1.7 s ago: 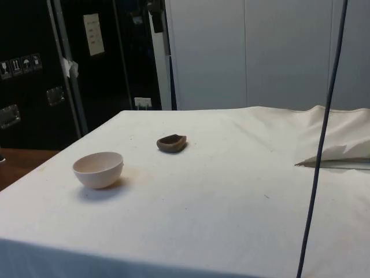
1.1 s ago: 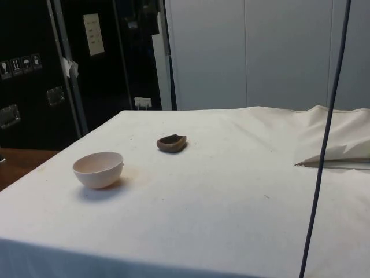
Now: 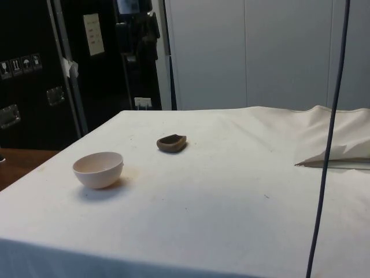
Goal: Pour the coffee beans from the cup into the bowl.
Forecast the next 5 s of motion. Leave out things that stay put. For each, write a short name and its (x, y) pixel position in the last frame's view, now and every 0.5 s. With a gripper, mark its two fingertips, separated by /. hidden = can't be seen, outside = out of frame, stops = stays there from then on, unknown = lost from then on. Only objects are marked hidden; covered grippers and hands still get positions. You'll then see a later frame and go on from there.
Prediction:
black two-finger gripper: (134, 74)/(152, 59) (134, 90)/(153, 75) (135, 106)/(154, 91) (139, 120)/(158, 105) (143, 131)/(162, 116) (146, 138)/(165, 123) (150, 146)/(169, 131) (153, 151)/(171, 136) (154, 154)/(172, 139) stops

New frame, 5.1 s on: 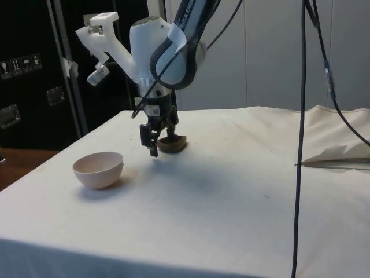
small brown wooden cup: (172, 144) (171, 144) (170, 143) (166, 135) (162, 129) (156, 125) (149, 120) (139, 118) (128, 119) (119, 123) (108, 129)
black two-finger gripper: (154, 156)/(172, 141) (161, 152)/(166, 147) (160, 150)/(163, 146) (157, 142)/(160, 139) (152, 137)/(155, 133) (147, 132)/(150, 128) (139, 127)/(143, 124) (128, 125)/(132, 121) (116, 125)/(120, 122) (106, 129)/(110, 125) (93, 134)/(98, 131)

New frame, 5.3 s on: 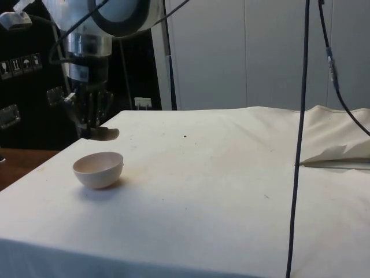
small brown wooden cup: (101, 134) (92, 139) (88, 145) (87, 144) (86, 144) (86, 144) (85, 144) (85, 145) (84, 145) (85, 147) (87, 148)
black two-finger gripper: (85, 138)/(90, 135) (75, 143)/(80, 140) (70, 147)/(76, 144) (68, 145)/(74, 143) (67, 144)/(73, 142) (68, 143)/(74, 142) (69, 142)/(75, 141) (69, 141)/(75, 141) (70, 140)/(76, 140) (72, 139)/(78, 140) (76, 140)/(82, 141)

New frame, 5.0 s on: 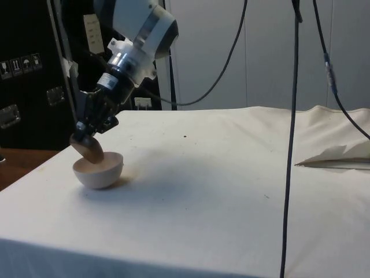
small brown wooden cup: (87, 148) (85, 144) (85, 141) (87, 139) (86, 137) (86, 137) (86, 135) (86, 133) (86, 133) (86, 131) (85, 127)
black two-finger gripper: (76, 140)/(82, 141) (76, 134)/(81, 137) (78, 130)/(83, 132) (79, 125)/(84, 129) (78, 122)/(83, 126) (78, 121)/(83, 126) (79, 117)/(84, 122) (80, 114)/(85, 119) (80, 114)/(85, 119) (80, 113)/(85, 117) (79, 108)/(84, 112)

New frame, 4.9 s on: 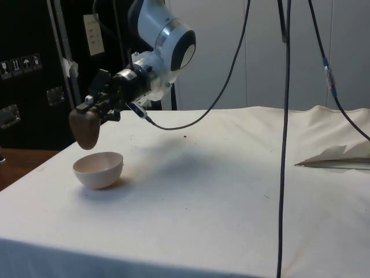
small brown wooden cup: (85, 128) (84, 122) (83, 121) (82, 120) (81, 117) (81, 116) (86, 115) (94, 116) (102, 116) (111, 118) (119, 120)
black two-finger gripper: (79, 109)/(84, 114) (79, 103)/(84, 107) (79, 101)/(83, 106) (78, 100)/(83, 105) (76, 97)/(81, 102) (76, 96)/(80, 100) (80, 96)/(85, 101) (89, 98)/(93, 102) (98, 99)/(101, 104) (108, 102)/(111, 107) (117, 106)/(120, 109)

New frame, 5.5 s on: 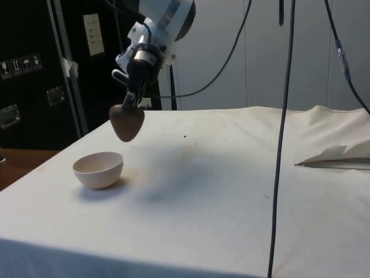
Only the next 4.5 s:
small brown wooden cup: (127, 122) (135, 124) (143, 126) (149, 127) (152, 127) (153, 127) (156, 128) (158, 126) (162, 124) (165, 125)
black two-finger gripper: (127, 109)/(128, 112) (136, 113)/(137, 116) (145, 117)/(145, 119) (151, 120)/(150, 121) (154, 122)/(153, 122) (154, 122)/(154, 122) (158, 123)/(157, 122) (160, 122)/(159, 121) (165, 122)/(163, 120) (168, 124)/(166, 122)

